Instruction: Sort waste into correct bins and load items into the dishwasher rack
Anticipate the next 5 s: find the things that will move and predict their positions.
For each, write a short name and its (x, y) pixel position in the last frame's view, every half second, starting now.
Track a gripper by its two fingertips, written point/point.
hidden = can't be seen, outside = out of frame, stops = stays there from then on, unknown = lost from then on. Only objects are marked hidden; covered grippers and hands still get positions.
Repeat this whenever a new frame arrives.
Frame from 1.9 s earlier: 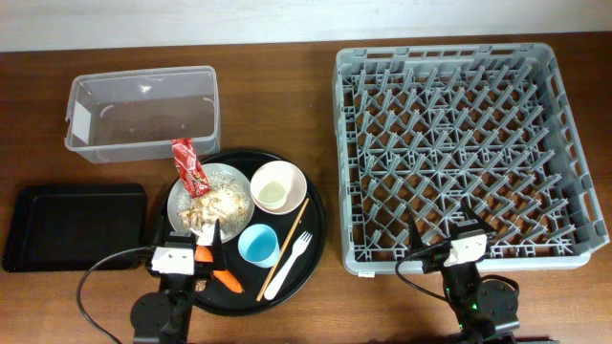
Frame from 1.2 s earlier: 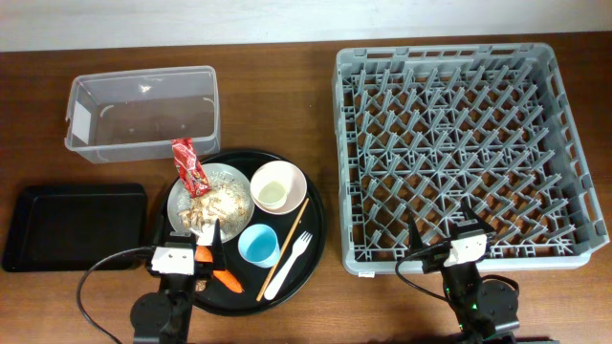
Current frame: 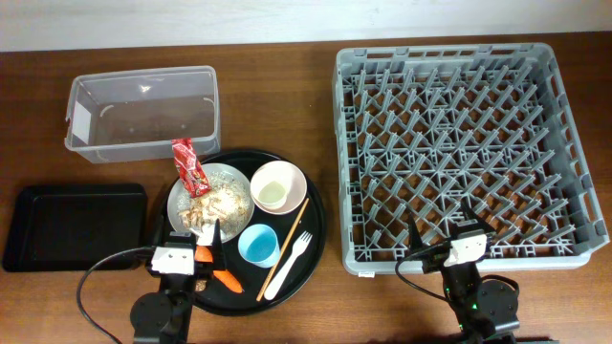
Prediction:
red wrapper: (190, 168) (190, 168) (190, 168) (191, 169) (191, 170) (192, 171) (191, 159) (187, 126) (178, 126) stops
robot's left gripper: (162, 217)/(215, 221) (168, 219)/(220, 225) (163, 211)/(216, 217) (162, 184)/(215, 189) (160, 201)/(199, 177) (177, 187)/(192, 176) (188, 180)/(189, 179) (167, 136)/(167, 136) (163, 107)/(182, 96) (173, 186)/(202, 176) (188, 241)/(216, 231)
robot's right gripper: (411, 216)/(460, 204) (412, 219)/(460, 210) (419, 206)/(470, 198) (411, 191)/(462, 183) (412, 194)/(463, 187) stops

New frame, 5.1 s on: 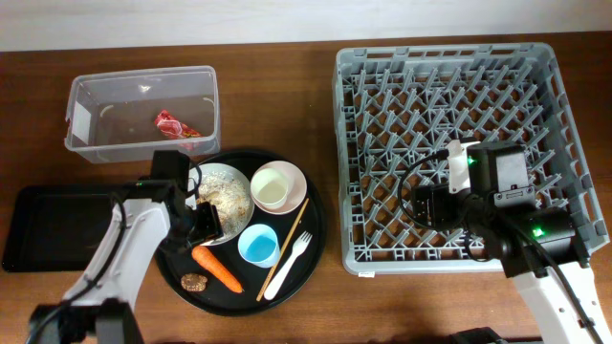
crumpled white tissue: (210, 233) (210, 233) hidden (192, 131) (194, 127) (194, 125) (194, 125) (194, 125) hidden hidden hidden
cream cup: (271, 188) (271, 188) (271, 188) (271, 188) (271, 188) (271, 188) (271, 188) (275, 186) (300, 143) (314, 137) (333, 148)
robot's left gripper: (189, 244)/(217, 234) (208, 235)/(212, 233) (177, 122)/(180, 121) (168, 110)/(193, 100) (224, 161)/(247, 157) (239, 188)/(263, 186) (251, 185)/(262, 184) (257, 185)/(257, 185) (266, 132)/(266, 132) (290, 132)/(290, 132) (307, 141)/(307, 141)
robot's right gripper: (413, 198)/(464, 191) (413, 198)/(464, 191) (413, 198)/(464, 191) (413, 198)/(464, 191) (413, 199)/(464, 192) (413, 200)/(464, 193) (413, 201)/(464, 194) (413, 201)/(464, 194) (391, 167)/(438, 153) (348, 177)/(373, 140) (344, 190)/(357, 141)

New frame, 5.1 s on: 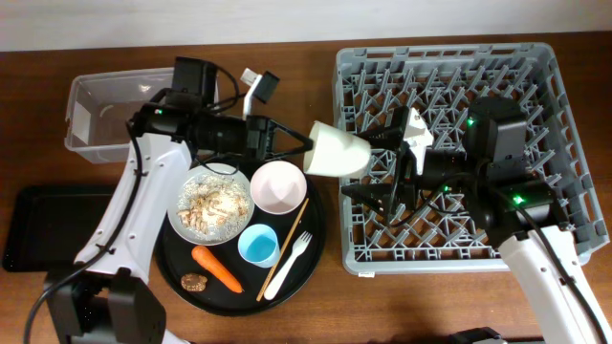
cream cup: (337, 151) (338, 152) (354, 146) (424, 159) (521, 187) (536, 196) (530, 206) stops
blue cup: (259, 246) (259, 246) (259, 246) (259, 246) (259, 246) (259, 246) (259, 246) (259, 246) (262, 245) (266, 244) (288, 166)
robot's left gripper: (311, 144)/(311, 144) (314, 146)/(314, 146) (279, 149)/(293, 149) (217, 160)/(238, 158) (208, 164)/(231, 161) (207, 164)/(230, 161) (207, 164)/(230, 162) (210, 200)/(236, 196) (228, 243)/(254, 242) (247, 246)/(247, 246) (272, 136)/(272, 136)
robot's right gripper: (344, 190)/(357, 140) (346, 179)/(353, 148) (352, 169)/(363, 147) (460, 162)/(487, 160) (535, 189)/(562, 200) (529, 197)/(556, 209) (518, 193)/(561, 214) (425, 161)/(466, 156) (389, 176)/(427, 165) (391, 177)/(430, 165) (378, 166)/(407, 143)

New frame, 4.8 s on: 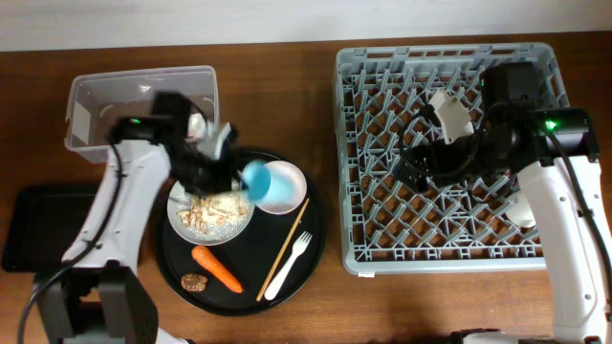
blue cup: (266, 184) (320, 140) (320, 142) (319, 140) (409, 127) (530, 144) (530, 154) (522, 162) stops
robot's left gripper: (249, 184)/(249, 184) (302, 137)/(302, 137) (307, 141)/(307, 141) (306, 139)/(306, 142) (266, 168)/(285, 167) (259, 169)/(280, 169) (259, 169)/(280, 169) (259, 169)/(279, 169) (232, 181)/(257, 181) (145, 210)/(178, 195) (139, 211)/(171, 194)
robot's right gripper: (395, 174)/(435, 161) (344, 168)/(362, 131) (333, 165)/(342, 131) (334, 161)/(339, 137) (411, 139)/(432, 132) (530, 152)/(556, 160) (526, 154)/(554, 166) (516, 142)/(560, 163) (412, 139)/(451, 135) (284, 163)/(320, 135) (293, 175)/(311, 167)

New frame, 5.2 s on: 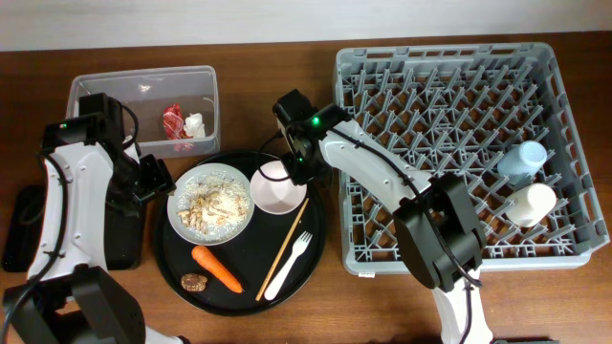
pink bowl: (278, 187) (279, 188) (306, 165) (429, 56) (566, 66) (550, 89) (519, 91) (489, 98) (473, 107) (467, 115) (466, 116)
robot's right gripper: (300, 175)/(306, 173) (303, 179)/(306, 178) (312, 164)/(312, 164) (488, 48)/(488, 48) (575, 72)/(575, 72) (551, 101)/(552, 101) (513, 95)/(513, 95) (453, 110)/(483, 106) (471, 106)/(513, 108) (455, 113)/(495, 117) (499, 107)/(536, 124)

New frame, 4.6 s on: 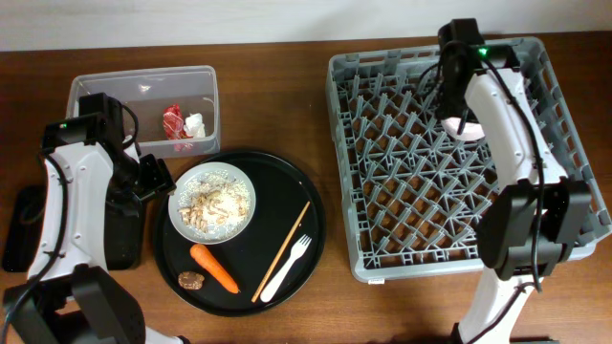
white plastic fork: (287, 268) (287, 268) (287, 268) (287, 268) (287, 268) (287, 268) (287, 266) (287, 263) (292, 254) (311, 227) (330, 200)
brown food lump: (191, 280) (191, 280) (191, 280) (191, 280) (191, 280) (191, 280) (193, 282) (196, 287) (199, 291) stops
robot's left gripper: (139, 211)/(171, 193) (139, 211)/(171, 193) (139, 211)/(171, 193) (139, 210)/(171, 193) (156, 203)/(190, 189) stops
robot's right gripper: (459, 112)/(499, 119) (507, 107)/(543, 125) (502, 114)/(543, 129) (380, 127)/(424, 124) (302, 204)/(345, 189) (271, 262)/(309, 257) (280, 258)/(313, 259) (287, 251)/(306, 252) (290, 241)/(294, 242) (288, 241)/(292, 241) (307, 227)/(308, 227)

